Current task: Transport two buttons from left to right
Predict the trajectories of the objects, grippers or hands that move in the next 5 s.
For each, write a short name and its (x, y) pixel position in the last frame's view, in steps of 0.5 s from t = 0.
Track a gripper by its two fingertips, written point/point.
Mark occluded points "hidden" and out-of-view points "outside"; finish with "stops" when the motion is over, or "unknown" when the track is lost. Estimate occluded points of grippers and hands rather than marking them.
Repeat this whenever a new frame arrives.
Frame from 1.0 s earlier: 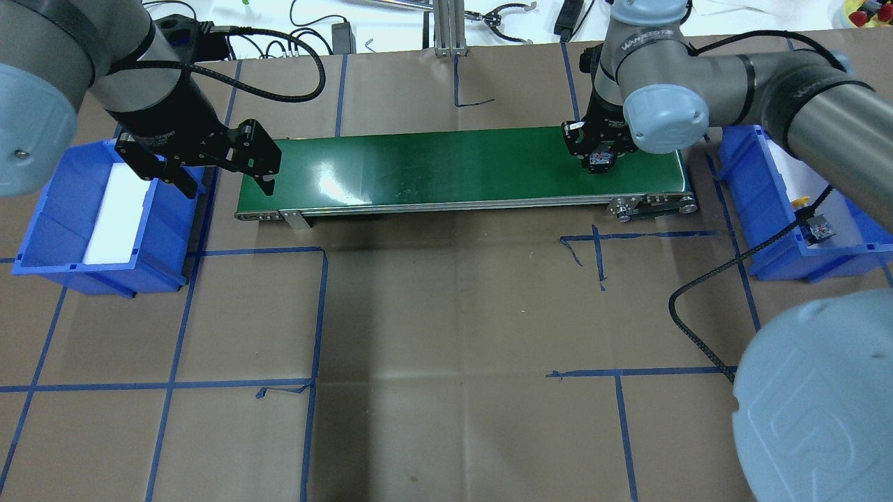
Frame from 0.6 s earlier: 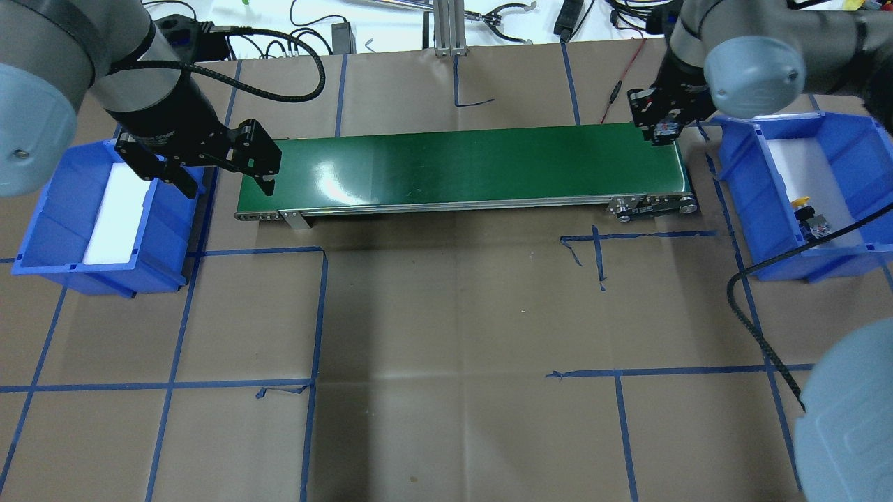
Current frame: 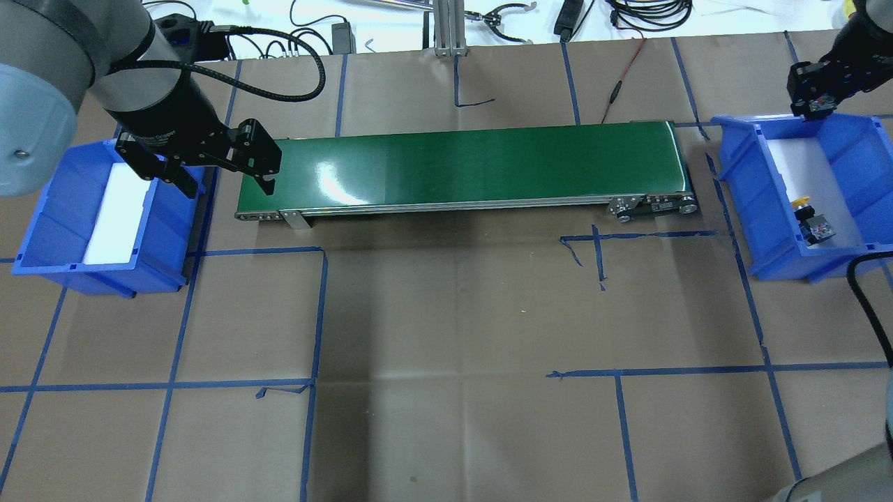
red-capped push button: (820, 102) (828, 119) (803, 147) (789, 162) stops
robot's right gripper: (798, 111)/(826, 107) (819, 135)/(843, 130) (792, 161)/(814, 156) (778, 178)/(798, 173) (776, 175)/(798, 170) (773, 161)/(813, 152) (789, 138)/(841, 125) (810, 116)/(869, 100) (767, 124)/(838, 122) (655, 148)/(731, 147) (610, 163)/(686, 162)

